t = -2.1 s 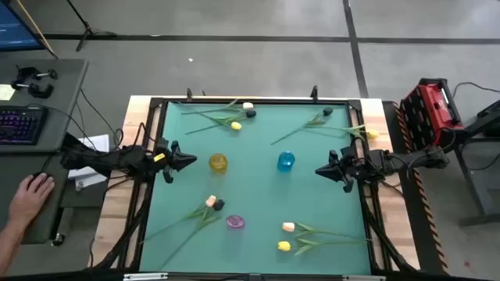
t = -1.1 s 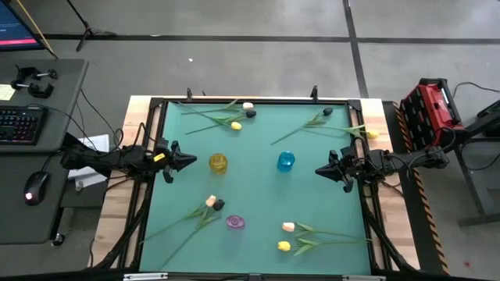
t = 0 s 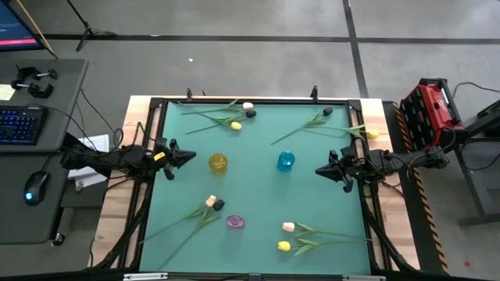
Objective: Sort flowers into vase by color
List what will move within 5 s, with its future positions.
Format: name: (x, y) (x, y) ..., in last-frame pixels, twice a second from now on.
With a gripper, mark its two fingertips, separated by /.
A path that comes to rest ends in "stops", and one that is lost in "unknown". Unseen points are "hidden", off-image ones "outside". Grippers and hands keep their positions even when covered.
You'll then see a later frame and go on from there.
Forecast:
black tulip: (224, 122) (224, 122) (224, 122) (224, 122) (224, 122) (224, 122) (224, 122) (219, 126) (226, 124) (237, 121) (246, 116)
yellow tulip: (215, 118) (215, 118) (215, 118) (215, 118) (215, 118) (215, 118) (215, 118) (210, 118) (220, 126) (234, 134) (248, 149)
robot's left gripper: (196, 154)/(196, 154) (180, 121)/(180, 121) (212, 117)/(212, 117) (210, 129)/(210, 129) (208, 122)/(208, 122) (206, 117)/(210, 120) (206, 122)/(212, 128) (209, 131)/(210, 131) (212, 131)/(212, 131) (224, 132)/(224, 132) (230, 130)/(229, 130)

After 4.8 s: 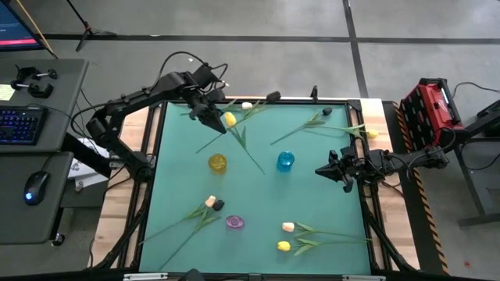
black tulip: (243, 119) (250, 112) (237, 112) (224, 113) (217, 116) (219, 122) (220, 128) stops
yellow tulip: (242, 140) (258, 163) stops
robot's left gripper: (224, 132)/(224, 132) (233, 125)/(233, 125) (238, 130)/(238, 130) (219, 132)/(219, 132) (219, 141)/(219, 141) (218, 149)/(219, 152) (213, 157)/(212, 168) (200, 190)/(200, 200) (190, 232)/(198, 242) (189, 225)/(197, 235) (195, 227)/(195, 227)

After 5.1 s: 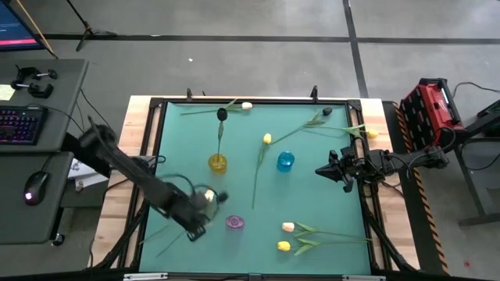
black tulip: (198, 222) (198, 140) (204, 133) (211, 145) (217, 157) (216, 165) stops
robot's left gripper: (196, 220)/(196, 220) (205, 134)/(205, 134) (208, 137)/(208, 137) (213, 142)/(213, 142) (217, 152)/(222, 159) (196, 169)/(199, 179) (188, 181)/(191, 189) (194, 146)/(201, 155) (188, 116)/(196, 125) (190, 112)/(197, 121) (190, 112)/(197, 120)
robot's right gripper: (315, 172)/(315, 172) (315, 172)/(315, 172) (315, 172)/(315, 172) (315, 172)/(315, 172) (315, 172)/(315, 172) (315, 172)/(315, 172) (315, 172)/(315, 172) (326, 134)/(326, 134) (308, 105)/(308, 105) (305, 113)/(312, 118) (306, 121)/(312, 126)

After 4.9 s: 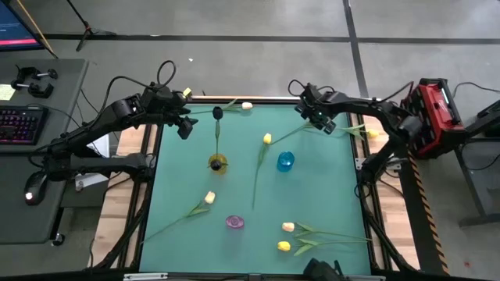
black tulip: (307, 125) (307, 125) (308, 123) (283, 106) (258, 98) (238, 118) (227, 122) (220, 126) (221, 134) (225, 143) (226, 143)
robot's left gripper: (190, 112)/(197, 120) (190, 112)/(197, 120) (190, 112)/(197, 121) (192, 109)/(198, 118) (196, 97)/(200, 107) (195, 94)/(197, 101) stops
robot's right gripper: (306, 120)/(312, 125) (307, 123)/(312, 127) (308, 123)/(308, 123) (292, 86)/(292, 86) (251, 107)/(251, 107) (236, 121)/(236, 121) (225, 120)/(225, 120) (219, 128)/(219, 128) (218, 139)/(219, 134) (226, 151)/(227, 138) (257, 163)/(259, 151)

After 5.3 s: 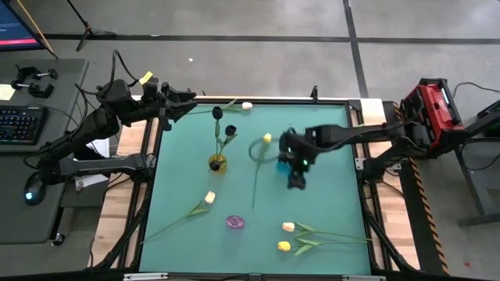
pale pink tulip: (317, 231) (317, 231) (317, 231) (316, 218) (308, 174) (295, 117) (297, 113) (293, 117) (291, 123) (293, 128) (293, 128)
robot's right gripper: (289, 190)/(292, 178) (309, 228)/(311, 214) (313, 238)/(313, 222) (311, 227)/(312, 221) (292, 170)/(292, 169) (291, 117)/(291, 117) (297, 108)/(297, 108) (291, 114)/(291, 114) (287, 131)/(291, 127) (305, 177)/(312, 166) (313, 248)/(316, 238)

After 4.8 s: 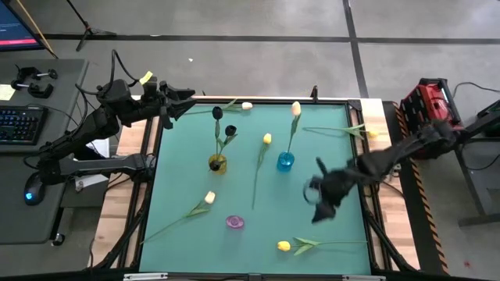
yellow tulip: (313, 244) (313, 243) (313, 242) (301, 214) (250, 170) (238, 177) (230, 187) (228, 192) stops
robot's left gripper: (195, 92)/(196, 100) (195, 92)/(196, 100) (195, 92)/(196, 100) (195, 91)/(196, 100) (194, 91)/(196, 99) (194, 89)/(196, 97) (193, 89)/(196, 96) (193, 89)/(196, 96) (193, 89)/(196, 96) (194, 88)/(198, 95) (204, 89)/(212, 92)
robot's right gripper: (312, 224)/(316, 216) (312, 259)/(312, 243) (307, 252)/(308, 235) (297, 204)/(297, 204) (247, 173)/(247, 173) (235, 179)/(235, 179) (228, 189)/(228, 189) (226, 201)/(224, 195) (243, 201)/(238, 185) (282, 195)/(278, 181) (293, 191)/(296, 181)

